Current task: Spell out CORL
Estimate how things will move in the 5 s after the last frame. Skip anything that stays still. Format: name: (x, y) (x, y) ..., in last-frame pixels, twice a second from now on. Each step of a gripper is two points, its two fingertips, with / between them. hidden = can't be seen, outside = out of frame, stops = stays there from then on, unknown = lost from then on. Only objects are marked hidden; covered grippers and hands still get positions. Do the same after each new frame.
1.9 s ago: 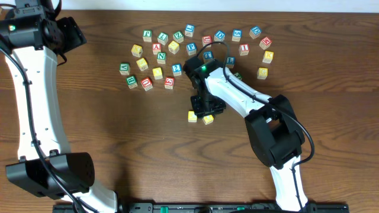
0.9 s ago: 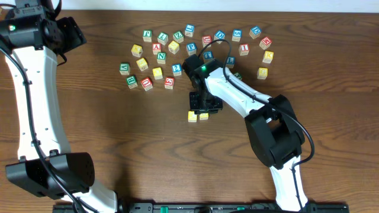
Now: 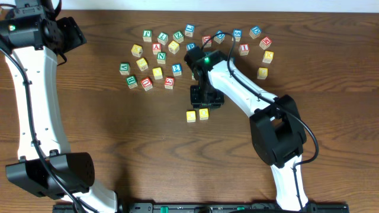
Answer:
robot's left gripper: (48, 49)/(74, 37) (48, 49)/(74, 37) (48, 49)/(74, 37) (48, 49)/(74, 37) (48, 49)/(74, 37) (48, 49)/(74, 37) (48, 49)/(74, 37) (59, 46)/(84, 35) (80, 49)/(104, 40) (102, 53)/(126, 46) (112, 52)/(136, 47)
robot's right gripper: (197, 108)/(209, 108) (193, 85)/(205, 84) (196, 66)/(211, 65) (203, 61)/(219, 60) (200, 54)/(217, 53) (198, 50)/(217, 48) (197, 51)/(218, 49) (203, 50)/(226, 49) (206, 49)/(229, 48) (214, 49)/(238, 49) (218, 49)/(242, 50)

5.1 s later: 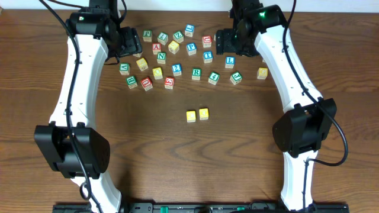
robot's left gripper: (112, 52)/(136, 47) (113, 52)/(136, 46) (114, 53)/(137, 47) (118, 56)/(141, 50) (122, 55)/(144, 49) (122, 55)/(144, 49) (122, 52)/(144, 47) (123, 54)/(145, 48) (118, 50)/(141, 45) (101, 53)/(123, 46) (86, 59)/(108, 51)
robot's right gripper: (218, 49)/(243, 50) (218, 49)/(243, 50) (218, 49)/(243, 50) (218, 48)/(243, 49) (218, 48)/(243, 49) (218, 48)/(243, 49) (218, 48)/(243, 49) (218, 44)/(242, 45) (206, 40)/(229, 40) (196, 50)/(216, 50) (188, 64)/(201, 64)

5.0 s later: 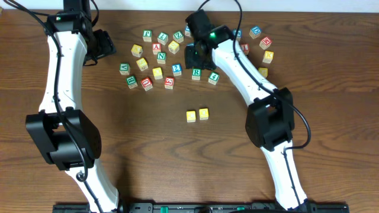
green R block: (196, 74) (196, 74) (197, 74) (200, 75) (206, 78) (212, 81) (217, 97) (215, 105) stops
robot's right gripper: (188, 64)/(201, 64) (190, 71)/(201, 72) (193, 72)/(200, 72) (195, 72)/(200, 72) (196, 73)/(201, 73) (202, 71)/(207, 70) (214, 100)/(220, 100) (212, 104)/(217, 103) (209, 105)/(218, 104) (211, 73)/(222, 73) (219, 52)/(233, 53)

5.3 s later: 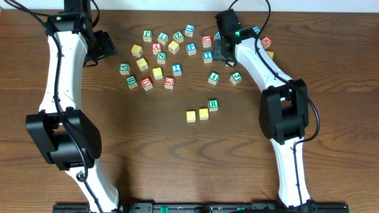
blue L block: (230, 62) (230, 62) (230, 61) (230, 73) (228, 88) (227, 104) (221, 104) (220, 104) (220, 104) hidden hidden
robot's right gripper: (219, 53)/(233, 55) (221, 53)/(234, 55) (228, 56)/(239, 58) (229, 60)/(235, 60) (234, 72)/(240, 72) (223, 103)/(229, 102) (214, 105)/(225, 103) (210, 93)/(222, 90) (176, 118)/(182, 113) (185, 131)/(191, 126) (185, 122)/(191, 117)

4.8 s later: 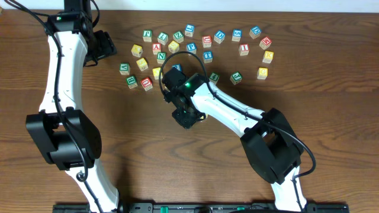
yellow O block: (202, 115) hidden hidden hidden hidden (198, 108) (198, 108) (198, 108) (195, 108) stops
blue L block: hidden hidden hidden hidden hidden (220, 104) (220, 104) (217, 105) (213, 106) stops
robot's right gripper: (185, 124)/(192, 118) (193, 126)/(199, 121) (207, 122)/(207, 122) (201, 117)/(202, 116) (200, 117)/(200, 117) (220, 102)/(220, 102) (232, 104)/(232, 104) (221, 103)/(221, 103) (218, 104)/(218, 104) (217, 102)/(219, 102) (201, 87)/(205, 87)

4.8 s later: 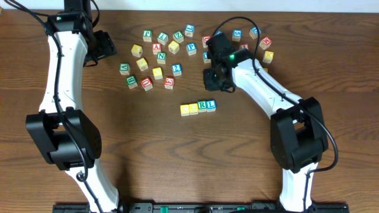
robot's right gripper: (210, 85)/(214, 85) (199, 93)/(203, 93) (202, 97)/(206, 96) (204, 98)/(207, 98) (201, 93)/(203, 93) (201, 99)/(201, 99) (198, 99)/(198, 99) (197, 99)/(197, 99) (196, 100)/(196, 100) (212, 90)/(215, 90) (218, 99)/(220, 99)

